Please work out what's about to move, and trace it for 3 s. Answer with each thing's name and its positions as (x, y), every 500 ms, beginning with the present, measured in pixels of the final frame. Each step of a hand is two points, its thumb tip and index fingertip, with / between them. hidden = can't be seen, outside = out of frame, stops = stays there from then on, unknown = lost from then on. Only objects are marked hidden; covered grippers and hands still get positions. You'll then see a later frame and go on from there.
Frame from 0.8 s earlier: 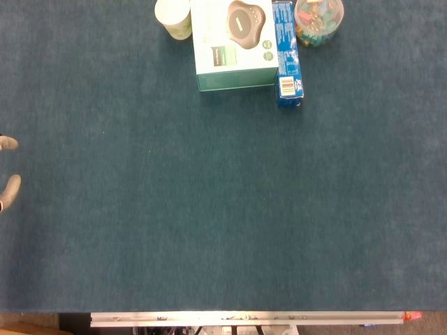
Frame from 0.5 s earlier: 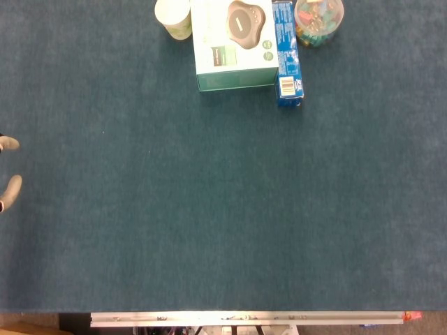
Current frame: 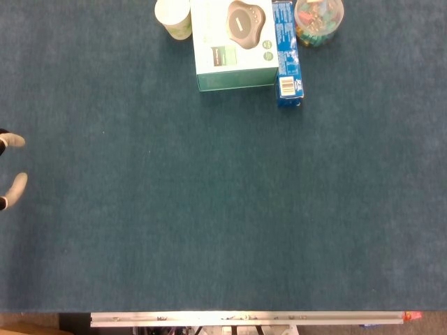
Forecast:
left robot hand: (24, 174)/(24, 142) (59, 173)/(61, 140) (109, 184)/(100, 159) (145, 184)/(121, 188) (128, 151)/(112, 189) (98, 132)/(98, 175) (133, 170)/(124, 209)

